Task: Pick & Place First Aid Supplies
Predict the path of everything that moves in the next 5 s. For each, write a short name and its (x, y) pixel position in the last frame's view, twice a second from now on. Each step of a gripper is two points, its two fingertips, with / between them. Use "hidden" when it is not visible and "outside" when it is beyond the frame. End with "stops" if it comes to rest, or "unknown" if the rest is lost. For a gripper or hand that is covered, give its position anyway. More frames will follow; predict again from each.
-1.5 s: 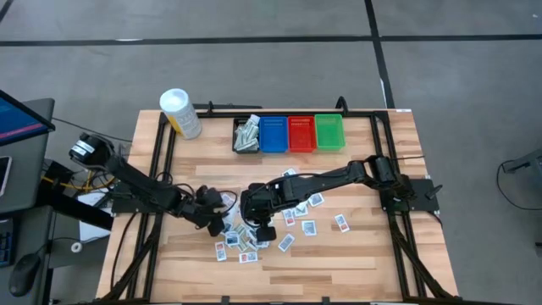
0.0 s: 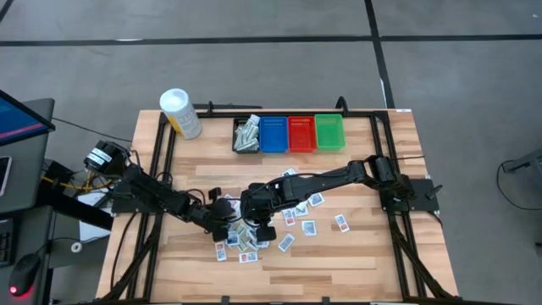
wrapped adhesive bandage: hidden hidden hidden hidden hidden (236, 202) (236, 202) (236, 204) (237, 205) (238, 210) (239, 216)
small white wipe packet: (235, 214) (235, 212) (235, 210) (236, 202) (234, 195) (229, 199) (229, 202) (228, 206) (231, 214) (233, 218) (234, 220)
robot's left gripper: (231, 212)/(232, 217) (231, 217)/(231, 217) (234, 213)/(234, 213) (237, 200)/(237, 200) (231, 187)/(232, 188) (229, 197)/(229, 198) (229, 200)/(228, 200) (228, 201)/(228, 201) (235, 209)/(235, 210) (235, 215)/(235, 216) (235, 217)/(234, 217)
robot's right gripper: (251, 220)/(251, 220) (251, 220)/(251, 220) (251, 220)/(251, 220) (251, 220)/(250, 220) (246, 214)/(246, 214) (232, 199)/(232, 199) (240, 201)/(240, 199) (240, 204)/(240, 195) (239, 206)/(239, 195) (242, 207)/(242, 198) (242, 216)/(240, 203)

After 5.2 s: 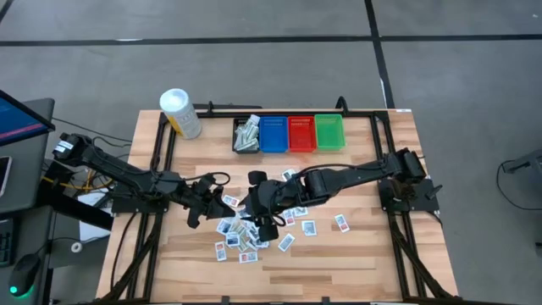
wrapped adhesive bandage: (240, 218) (239, 216) (239, 214) (238, 212) (236, 209) stops
robot's left gripper: (235, 214)/(235, 215) (235, 214)/(235, 214) (236, 210)/(236, 211) (231, 203)/(228, 207) (227, 210)/(224, 214) (236, 196)/(234, 205) (238, 194)/(236, 203) (236, 206)/(233, 214) (235, 205)/(231, 213) (240, 202)/(238, 208) (229, 200)/(227, 205)
robot's right gripper: (241, 217)/(239, 204) (241, 213)/(240, 207) (241, 212)/(241, 212) (243, 211)/(243, 211) (236, 204)/(236, 204) (236, 208)/(236, 208) stops

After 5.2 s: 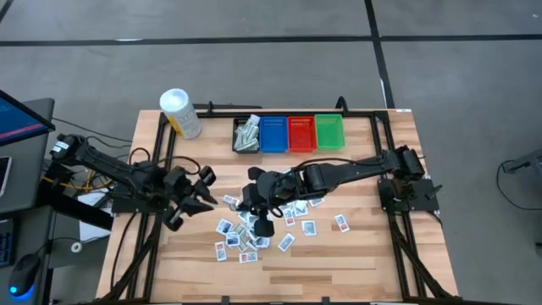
wrapped adhesive bandage: (234, 207) (232, 203) (232, 203) (231, 203) (231, 202) (231, 202) (231, 201) (231, 200) (231, 201) (234, 198) (235, 168)
robot's left gripper: (218, 203)/(214, 208) (230, 215)/(227, 220) (237, 212)/(234, 218) (238, 206)/(235, 214) (237, 198)/(234, 206) (237, 196)/(235, 205) (235, 196)/(233, 202) (229, 196)/(229, 196) (223, 192)/(223, 192) (211, 172)/(211, 173) (215, 151)/(216, 156)
robot's right gripper: (238, 210)/(238, 210) (235, 206)/(235, 206) (233, 205)/(233, 205) (234, 205)/(234, 205) (237, 205)/(237, 205) (237, 205)/(237, 205) (236, 205)/(236, 205) (236, 205)/(236, 205) (236, 206)/(236, 206) (242, 203)/(242, 203) (242, 176)/(242, 176)

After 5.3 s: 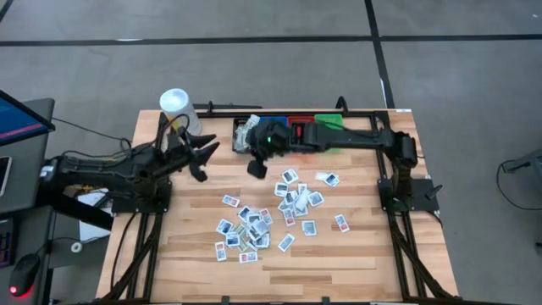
robot's left gripper: (217, 135)/(220, 142) (232, 134)/(234, 139) (239, 128)/(240, 133) (243, 136)/(242, 141) (242, 137)/(242, 142) (243, 140)/(243, 142) (244, 141)/(244, 141) (236, 129)/(236, 129) (251, 135)/(251, 135) (246, 128)/(247, 129) (245, 128)/(248, 131)
robot's right gripper: (245, 150)/(245, 150) (240, 132)/(240, 132) (244, 140)/(244, 140) (247, 138)/(247, 138) (244, 144)/(244, 144) (244, 147)/(244, 147) (251, 147)/(250, 143) (258, 156)/(258, 151) (260, 157)/(259, 152) (262, 161)/(262, 156) (261, 162)/(261, 157)

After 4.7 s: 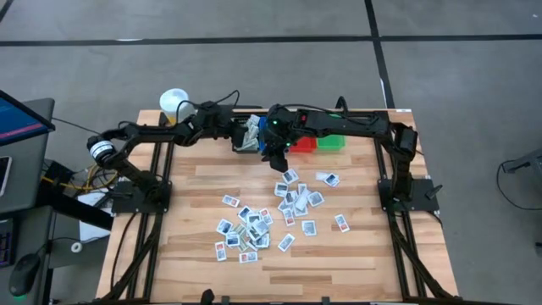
robot's left gripper: (246, 129)/(248, 130) (242, 128)/(246, 131) (243, 121)/(247, 124) (241, 109)/(246, 111) (241, 116)/(245, 120) (219, 135)/(225, 138) (222, 136)/(227, 138) (243, 124)/(248, 127) (222, 117)/(228, 120) (221, 134)/(227, 136) (234, 129)/(239, 131)
robot's right gripper: (262, 161)/(262, 156) (260, 162)/(260, 157) (253, 163)/(253, 158) (255, 165)/(255, 160) (252, 163)/(252, 158) (247, 160)/(247, 154) (248, 158)/(248, 153) (247, 157)/(247, 152) stops

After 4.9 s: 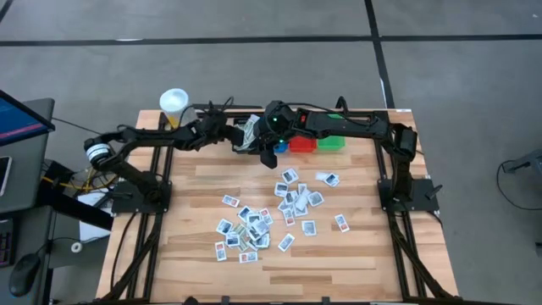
robot's left gripper: (231, 127)/(237, 129) (247, 121)/(252, 124) (249, 123)/(252, 126) (238, 144)/(241, 149) (232, 185)/(232, 191) (226, 211)/(224, 217) (225, 216)/(222, 222) (222, 222)/(220, 228) (225, 219)/(223, 225) (232, 226)/(231, 232) (237, 223)/(237, 230)
robot's right gripper: (248, 153)/(248, 148) (248, 154)/(248, 149) (253, 157)/(253, 152) (265, 174)/(265, 169) (255, 203)/(255, 197) (246, 220)/(244, 214) (231, 229)/(230, 223) (230, 233)/(229, 227) (249, 230)/(248, 224) (278, 230)/(278, 223) (273, 225)/(273, 218)

